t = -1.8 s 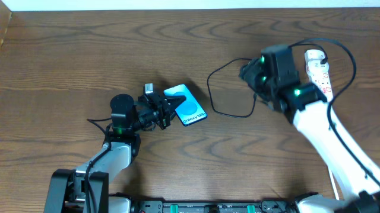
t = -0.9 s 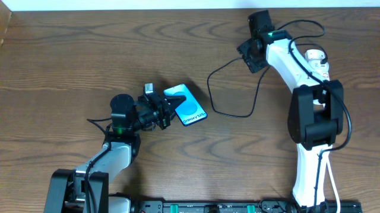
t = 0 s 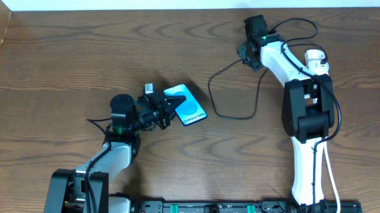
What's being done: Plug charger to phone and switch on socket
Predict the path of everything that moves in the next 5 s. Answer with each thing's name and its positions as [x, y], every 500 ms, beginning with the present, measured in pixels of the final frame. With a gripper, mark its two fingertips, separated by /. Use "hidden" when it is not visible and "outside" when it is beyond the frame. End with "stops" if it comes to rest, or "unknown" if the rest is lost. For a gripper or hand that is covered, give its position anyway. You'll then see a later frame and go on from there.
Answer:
blue-screen Galaxy phone: [185, 105] [185, 105] [185, 105] [185, 105] [185, 105] [185, 105] [190, 96] [195, 90] [195, 88] stops
black charger cable: [254, 81] [270, 101] [270, 102] [271, 103] [271, 103] [274, 107] [278, 111] [278, 115] [274, 115] [271, 115] [268, 115]
robot's left gripper: [184, 98]/[184, 97] [184, 98]/[184, 97] [184, 98]/[184, 97] [184, 98]/[184, 97] [184, 98]/[184, 97] [185, 98]/[185, 98] [186, 84]/[186, 83] [196, 83]/[197, 83] [196, 79]/[196, 79] stops
robot's right gripper: [249, 57]/[250, 57] [231, 86]/[231, 86] [213, 93]/[238, 93] [229, 88]/[244, 92] [231, 90]/[231, 90] [226, 101]/[226, 101] [247, 88]/[247, 88] [238, 133]/[238, 133] [214, 142]/[214, 142] [210, 137]/[210, 137] [206, 140]/[206, 140]

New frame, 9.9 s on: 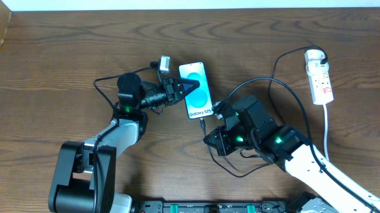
black charger cable: [268, 116] [268, 116] [268, 116] [264, 112] [258, 104] [256, 101] [256, 101] [257, 103] [258, 107] [259, 110] [261, 111]
robot's right gripper: [205, 140]/[205, 140] [206, 141]/[206, 141] [207, 141]/[207, 141] [202, 132]/[202, 132] [198, 106]/[198, 106] [199, 105]/[199, 105] [199, 104]/[199, 104] [199, 108]/[199, 108] [199, 114]/[199, 114] [196, 130]/[196, 130] [198, 131]/[198, 131]

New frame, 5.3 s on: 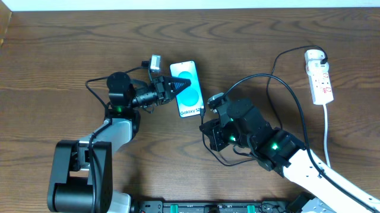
blue-screen Galaxy phone: [187, 89] [186, 86] [185, 84] [185, 84] [186, 85] [186, 86] [181, 86] [169, 81] stops
black charger cable: [262, 111] [260, 110] [258, 110] [259, 112] [259, 113] [260, 113] [266, 114] [274, 117] stops
robot's left gripper: [190, 82]/[190, 81] [187, 79]/[188, 79] [187, 78]/[187, 78] [187, 76]/[187, 75] [188, 77]/[188, 77] [188, 78]/[188, 78] [188, 80]/[188, 80] [170, 73]/[170, 73] stops
robot's right gripper: [201, 128]/[201, 128] [199, 129]/[199, 129] [195, 128]/[195, 128] [195, 136]/[195, 136] [195, 138]/[195, 138] [198, 137]/[198, 137] [204, 137]/[204, 137] [221, 142]/[221, 142] [221, 145]/[227, 143] [218, 144]/[232, 139] [220, 151]/[223, 150]

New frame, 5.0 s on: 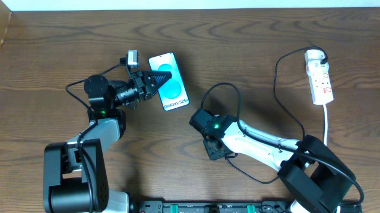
black charger cable: [277, 119] [273, 117] [258, 114] [252, 113] stops
robot's right gripper: [221, 150]/[222, 150] [220, 141]/[220, 141] [194, 136]/[194, 136] [186, 137]/[186, 137] [184, 135]/[184, 135] stops

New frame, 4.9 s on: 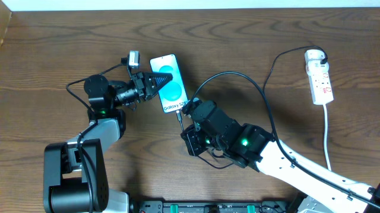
blue-screen Galaxy phone: [169, 83] [169, 83] [169, 83] [169, 84] [169, 84] [168, 83] [167, 83] [175, 81] [197, 65] [218, 55] [224, 65]
black charger cable: [249, 112] [249, 112] [249, 112] [249, 112] [249, 112] [249, 112] [248, 112] [252, 112] [256, 108] [261, 106] [264, 108]
robot's left gripper: [171, 75]/[171, 75] [171, 75]/[171, 75] [171, 75]/[171, 75] [171, 75]/[171, 75] [171, 77]/[171, 76] [172, 78]/[172, 78] [170, 76]/[170, 76] [171, 76]/[171, 76] [208, 62]/[208, 61] [218, 47]/[219, 46] [228, 61]/[228, 61]
robot's right gripper: [182, 136]/[182, 136] [181, 136]/[181, 136] [182, 136]/[182, 136] [181, 136]/[181, 136] [181, 135]/[181, 135] [178, 127]/[178, 127] [178, 123]/[178, 123] [180, 123]/[193, 117] [262, 117]/[294, 111] [270, 119]/[305, 115] [278, 114]/[315, 113]

